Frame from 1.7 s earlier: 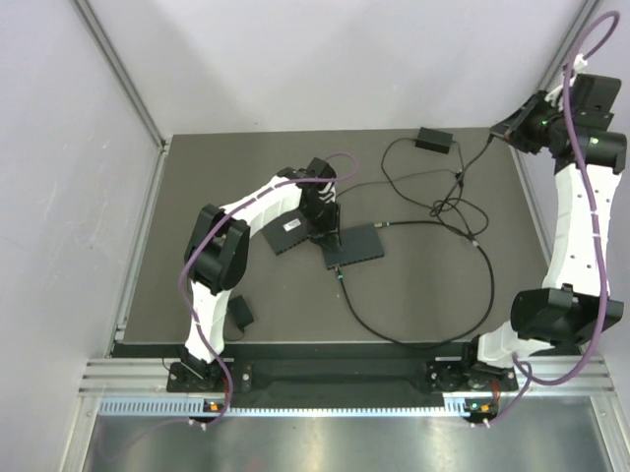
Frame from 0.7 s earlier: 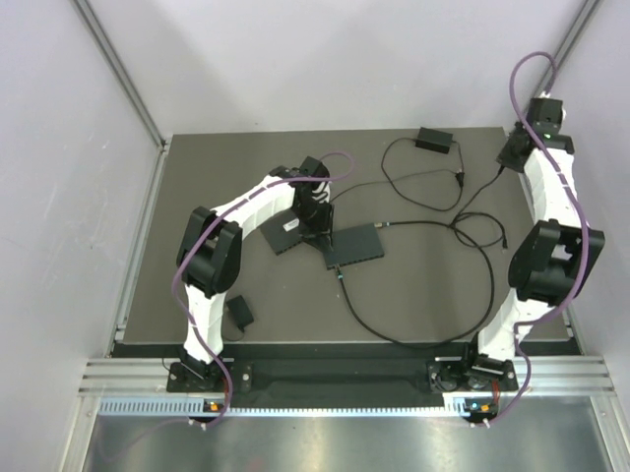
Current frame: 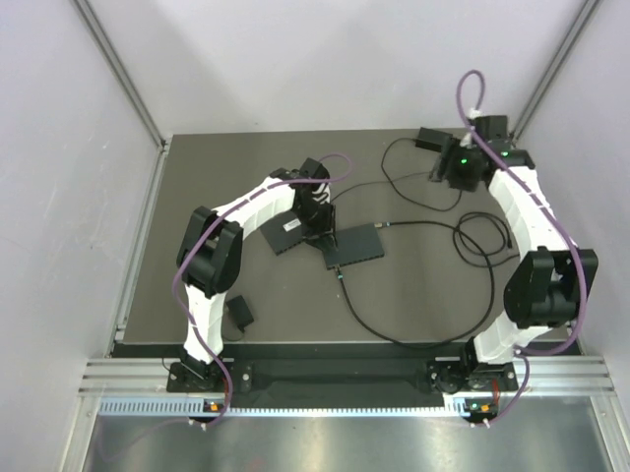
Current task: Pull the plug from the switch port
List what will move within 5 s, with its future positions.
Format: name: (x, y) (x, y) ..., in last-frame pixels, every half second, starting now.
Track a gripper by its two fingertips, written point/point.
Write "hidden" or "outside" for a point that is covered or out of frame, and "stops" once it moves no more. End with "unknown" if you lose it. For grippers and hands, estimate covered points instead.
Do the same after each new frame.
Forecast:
plain black network switch: (352, 246) (352, 246) (352, 246) (351, 243) (350, 230) stops
black cable with teal-banded plugs: (423, 285) (423, 285) (424, 285) (427, 284) (440, 277) stops
robot's left gripper: (328, 251)/(337, 249) (331, 245)/(339, 243) (322, 251)/(331, 248) (317, 252)/(326, 250) (321, 250)/(330, 248) (343, 247)/(351, 243) (343, 245)/(350, 240) (343, 247)/(350, 241) stops
robot's right gripper: (431, 180)/(449, 185) (369, 251)/(377, 254) (367, 258)/(374, 262) (366, 253)/(374, 257) (373, 230)/(382, 234) (364, 246)/(372, 250) (355, 251)/(360, 255) (351, 257)/(355, 260) stops

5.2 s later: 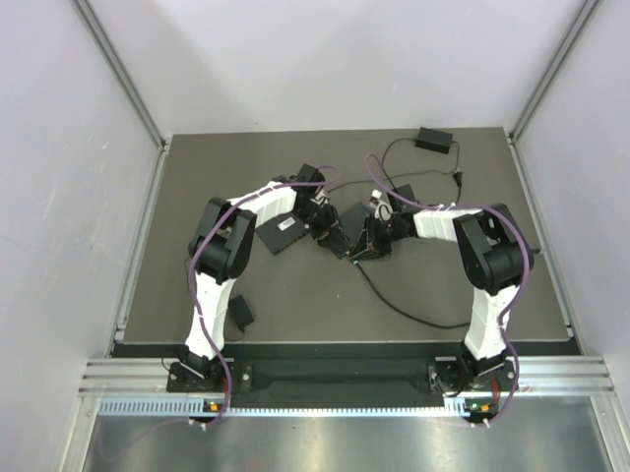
plain black network switch: (350, 230) (350, 230) (350, 230) (350, 230) (350, 230) (350, 230) (350, 230) (351, 230) (365, 240) (391, 253) (393, 253)
black cable with teal-banded plugs: (440, 277) (444, 281) (460, 265) (466, 256) stops
thin black power cord with plug: (390, 179) (390, 179) (390, 179) (390, 179) (390, 179) (390, 179) (390, 179) (390, 179) (391, 183) (393, 196) (393, 198)
robot's left gripper: (344, 251)/(351, 246) (344, 251)/(351, 246) (330, 244)/(338, 240) (317, 236)/(326, 233) (301, 233)/(310, 230) (280, 222)/(289, 219) (274, 223)/(284, 220) (274, 226)/(284, 223) (278, 228)/(287, 225) (288, 231)/(297, 227) (296, 236)/(305, 232)
robot's right gripper: (352, 259)/(355, 260) (361, 268)/(363, 268) (414, 205)/(417, 206) (461, 182)/(470, 186) (391, 186)/(405, 188) (312, 221)/(319, 221) (308, 215)/(312, 216) (316, 227)/(319, 227) (328, 238)/(331, 238) (360, 264)/(363, 263) (348, 239)/(357, 239)

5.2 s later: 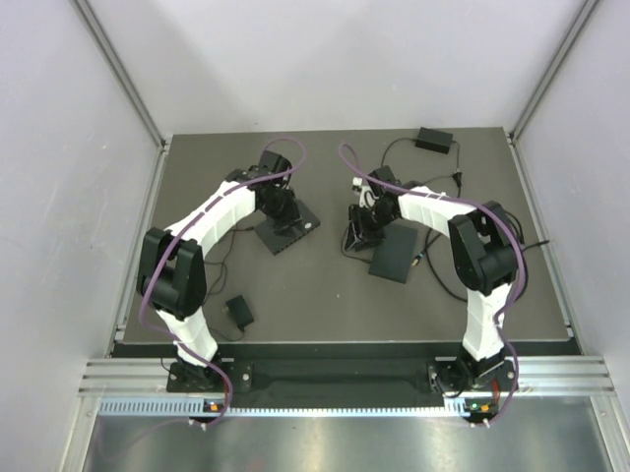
plain black network switch: (394, 253) (394, 253) (391, 260) (391, 260) (390, 260) (372, 260) (351, 260) (349, 260) (349, 259) (348, 257) (349, 254)
black power brick: (434, 140) (434, 140) (434, 140) (434, 140) (434, 140) (431, 143) (425, 150) (423, 152) (423, 153) (420, 155) (415, 160)
thin black power cord with plug: (393, 199) (393, 199) (392, 208) (392, 211) (392, 211) (380, 216) (364, 223) stops
robot's left gripper: (296, 235)/(304, 232) (297, 236)/(305, 232) (300, 236)/(308, 232) (300, 238)/(308, 235) (299, 239)/(308, 236) (300, 239)/(308, 236) (308, 243)/(317, 239) (324, 239)/(333, 236) (319, 244)/(328, 241) (319, 257)/(328, 255) (323, 255)/(332, 254)
robot's right gripper: (347, 249)/(356, 249) (349, 260)/(357, 261) (349, 270)/(356, 270) (393, 233)/(408, 236) (395, 244)/(412, 249) (375, 241)/(390, 243) (362, 242)/(377, 241) (375, 282)/(389, 285) (368, 272)/(380, 278) (364, 250)/(376, 255) (377, 247)/(392, 249)

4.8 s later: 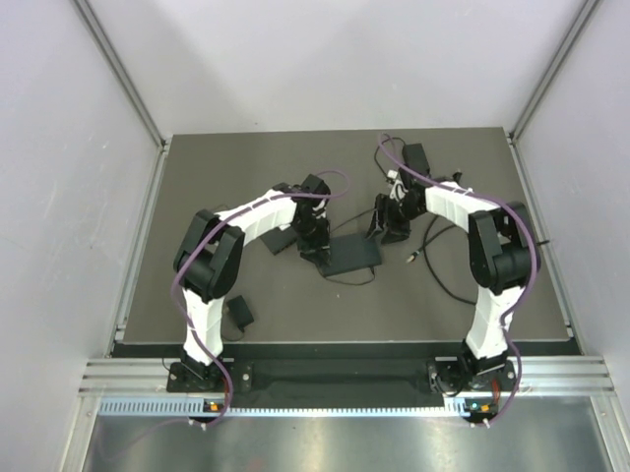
thin black power cord with plug: (360, 225) (360, 225) (360, 225) (360, 225) (358, 226) (355, 227) (354, 227) (353, 228) (348, 230) (352, 219) (375, 204)
robot's left gripper: (320, 264)/(329, 263) (338, 245)/(346, 244) (348, 257)/(354, 255) (348, 257)/(354, 256) (350, 262)/(356, 260) (352, 263)/(357, 262) (354, 264)/(360, 262) (342, 251)/(351, 250) (313, 212)/(324, 210) (298, 215)/(310, 212) (302, 216)/(313, 213)
robot's right gripper: (368, 239)/(381, 243) (382, 263)/(392, 265) (371, 266)/(378, 268) (370, 271)/(374, 271) (370, 271)/(372, 271) (369, 272)/(369, 272) (371, 279)/(372, 279) (370, 275)/(371, 275) (335, 270)/(335, 271) (338, 218)/(339, 219) (417, 181)/(417, 181)

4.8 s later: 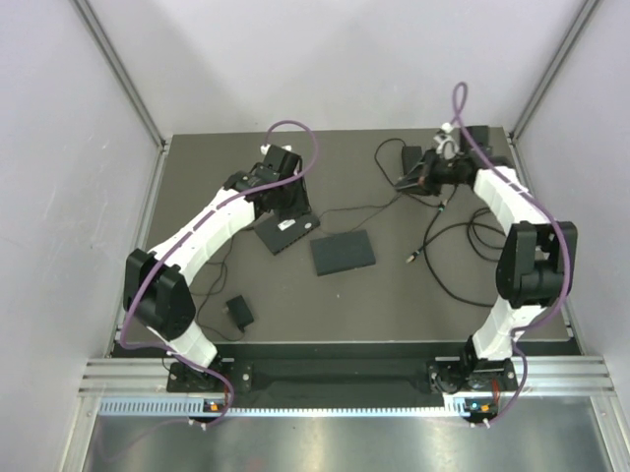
plain black network switch: (343, 253) (343, 253) (343, 253) (343, 253) (343, 253) (343, 253) (346, 251) (349, 248) (355, 250) stops
thin black power cord with plug: (366, 210) (394, 191) (405, 160) stops
robot's left gripper: (300, 215)/(311, 213) (306, 218)/(317, 215) (298, 222)/(310, 219) (288, 239)/(300, 235) (297, 258)/(309, 253) (310, 266)/(320, 261) (317, 257)/(326, 251) (321, 250)/(330, 245) (328, 232)/(338, 228) (316, 257)/(327, 252) (327, 258)/(336, 253)
robot's right gripper: (395, 189)/(396, 189) (443, 144)/(443, 144) (470, 136)/(471, 137) (455, 168)/(465, 175) (382, 194)/(395, 198) (371, 244)/(378, 246) (371, 253)/(377, 254) (375, 261)/(378, 261) (366, 274)/(371, 276) (364, 225)/(374, 226) (371, 250)/(382, 252)

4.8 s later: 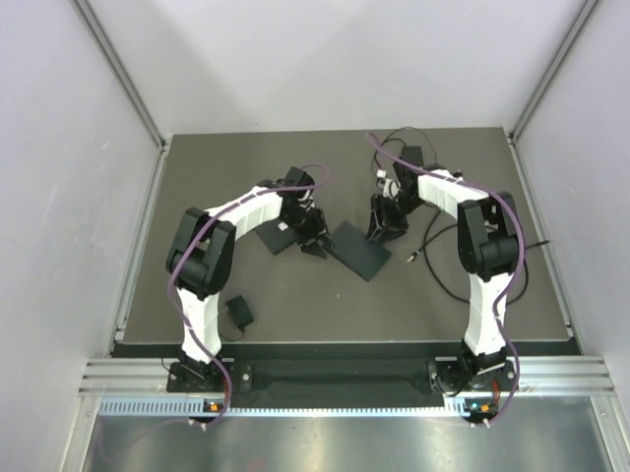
plain black network switch: (356, 251) (362, 256) (367, 262) stops
robot's left gripper: (326, 256)/(335, 251) (336, 250)/(344, 244) (354, 235)/(362, 229) (323, 265)/(333, 260) (331, 267)/(336, 264) (349, 276)/(349, 276) (355, 293)/(355, 292) (360, 268)/(361, 267) (359, 266)/(360, 265) (366, 256)/(367, 255) (329, 244)/(334, 241)
robot's right gripper: (369, 241)/(380, 243) (376, 262)/(385, 264) (372, 264)/(381, 267) (376, 268)/(386, 271) (375, 258)/(389, 261) (369, 210)/(387, 215) (372, 233)/(383, 237) (378, 241)/(384, 243) (382, 249)/(388, 251) (385, 267)/(391, 269) (371, 301)/(376, 301)

